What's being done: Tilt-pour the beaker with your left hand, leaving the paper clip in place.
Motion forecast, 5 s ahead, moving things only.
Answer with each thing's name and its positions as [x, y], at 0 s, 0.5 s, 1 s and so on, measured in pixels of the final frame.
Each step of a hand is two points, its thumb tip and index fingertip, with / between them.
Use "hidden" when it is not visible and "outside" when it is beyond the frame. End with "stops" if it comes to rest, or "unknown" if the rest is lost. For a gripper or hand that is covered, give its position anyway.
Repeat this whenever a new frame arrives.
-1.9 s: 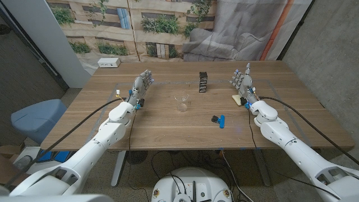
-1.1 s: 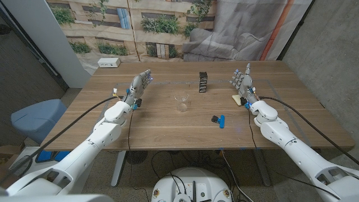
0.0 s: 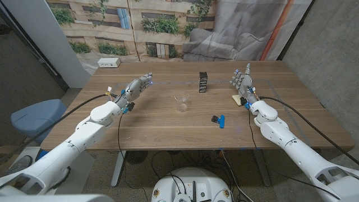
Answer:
left robot hand: [149, 75]/[151, 74] [153, 80]/[155, 78] [158, 85]/[160, 80] [164, 91]/[165, 81] [169, 97]/[169, 83] [172, 100]/[173, 85] [175, 102]/[175, 87] [177, 104]/[177, 89] [179, 105]/[180, 90] [182, 106]/[182, 91] [184, 107]/[184, 93]

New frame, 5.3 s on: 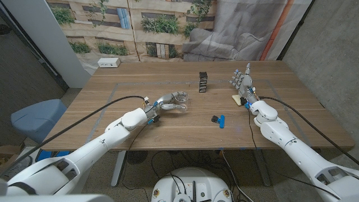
clear glass beaker: [182, 102] [182, 102] [181, 102] [181, 100] [181, 99] [179, 95] [176, 92] [173, 92] [171, 92] [170, 93] [168, 94]
left robot hand: [185, 107]/[185, 94] [186, 107]/[184, 95] [186, 107]/[183, 97] [186, 105]/[183, 95] [187, 103]/[183, 93] [185, 100]/[180, 89] [182, 98]/[178, 86] [179, 97]/[175, 86] [177, 98]/[172, 87] [176, 99]/[170, 88] [174, 99]/[169, 89]

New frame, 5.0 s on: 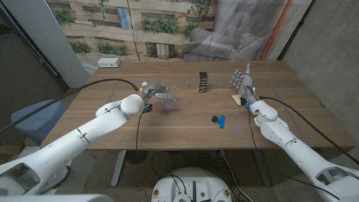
clear glass beaker: [168, 94] [165, 95] [160, 96] [158, 99] [158, 100] [158, 101] [157, 100] stops
left robot hand: [174, 99]/[169, 89] [172, 99]/[167, 90] [167, 100]/[163, 92] [163, 101]/[161, 95] [162, 102]/[162, 97] [163, 102]/[163, 97] [160, 102]/[162, 97] [158, 103]/[162, 97] [157, 103]/[162, 98] [156, 104]/[161, 98] [159, 102]/[162, 96]

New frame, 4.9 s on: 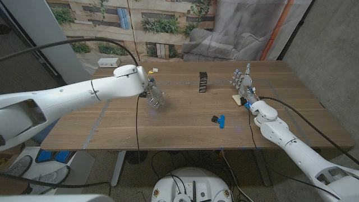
clear glass beaker: [156, 98] [158, 98] [161, 98] [165, 95] [167, 94] [170, 93] [173, 94] [176, 95] [178, 96] [180, 98] [181, 99]
left robot hand: [158, 102]/[162, 97] [163, 102]/[163, 95] [167, 101]/[165, 93] [171, 100]/[167, 90] [174, 98]/[169, 88] [178, 98]/[171, 87] [181, 98]/[174, 87] [183, 100]/[177, 88] [186, 101]/[180, 89] [187, 103]/[182, 91] [189, 104]/[184, 92]

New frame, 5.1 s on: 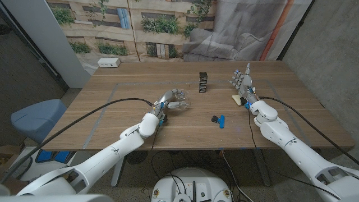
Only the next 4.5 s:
left robot hand: [189, 104]/[184, 93] [190, 104]/[184, 92] [188, 103]/[183, 92] [188, 102]/[182, 92] [188, 102]/[182, 91] [187, 103]/[180, 90] [186, 103]/[178, 90] [185, 103]/[178, 89] [181, 99]/[176, 86] [176, 94]/[171, 82]

